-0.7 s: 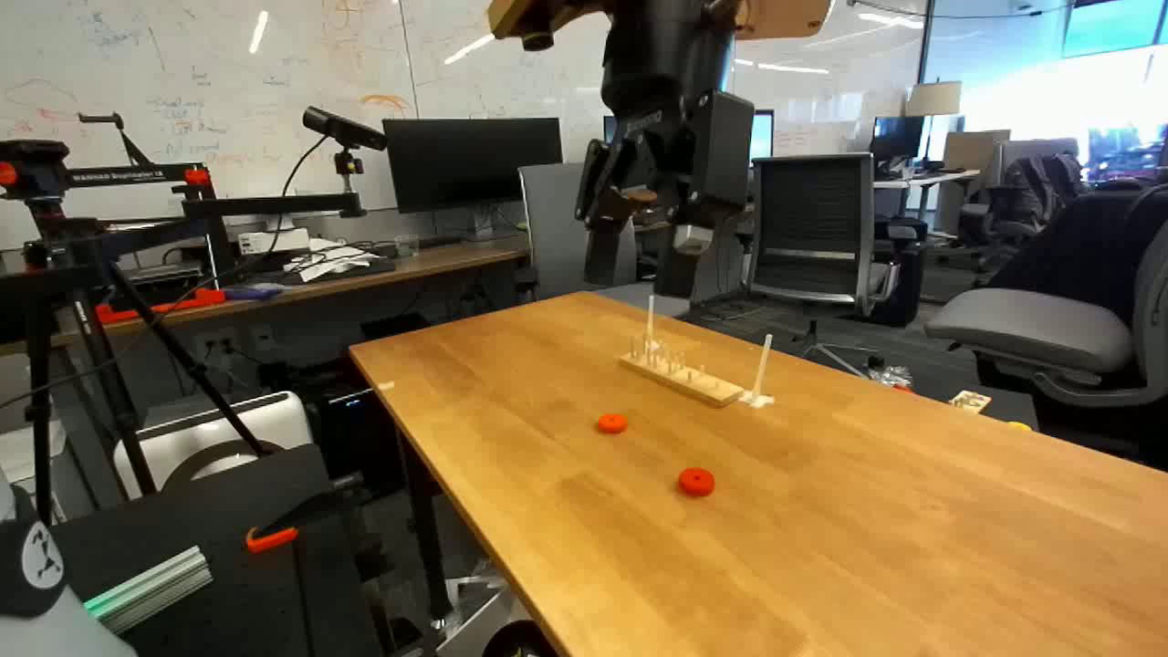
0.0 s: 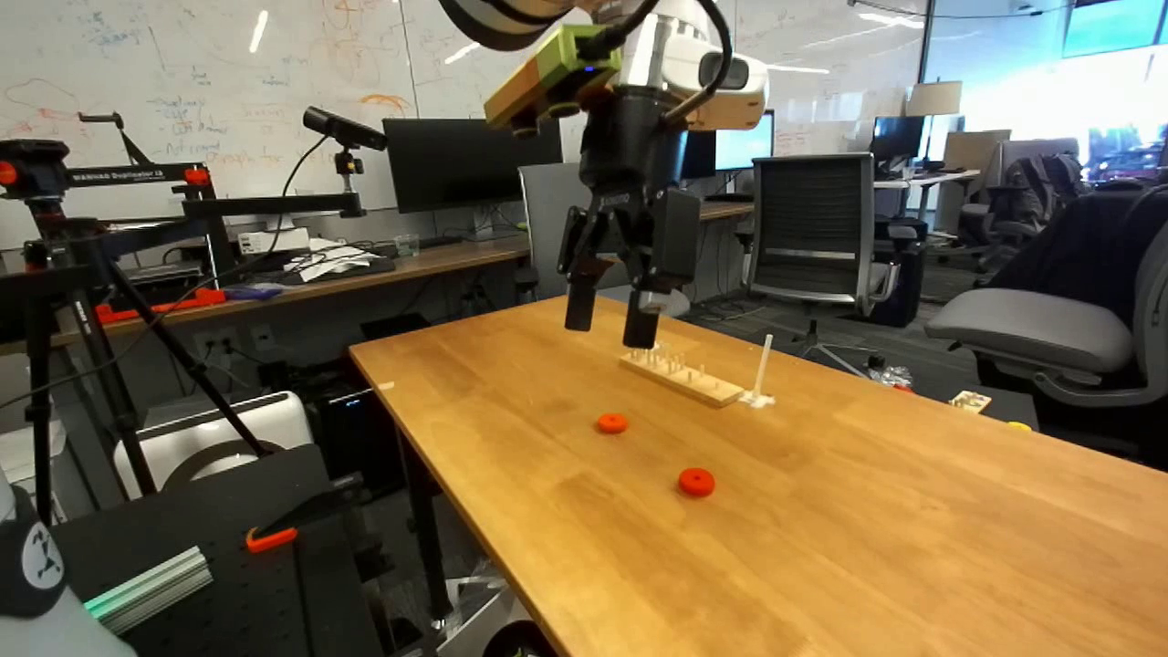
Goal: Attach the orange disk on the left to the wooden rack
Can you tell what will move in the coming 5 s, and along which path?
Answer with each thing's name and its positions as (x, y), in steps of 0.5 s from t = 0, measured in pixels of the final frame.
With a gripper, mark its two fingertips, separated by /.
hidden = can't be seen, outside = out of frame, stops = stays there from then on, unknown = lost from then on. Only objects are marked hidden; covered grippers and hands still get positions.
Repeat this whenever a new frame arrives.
orange disk: (611, 423) (611, 423) (611, 423) (611, 423) (611, 423) (611, 423) (611, 423) (615, 423) (633, 411) (668, 381) (688, 369)
gripper: (639, 350)/(580, 334) (636, 362)/(580, 344) (600, 435)/(566, 405) (618, 438)/(589, 413) (627, 426)/(598, 402) (625, 430)/(597, 405) (623, 438)/(600, 416) (618, 434)/(606, 421) (636, 428)/(623, 415) (673, 390)/(659, 379) (693, 379)/(679, 368)

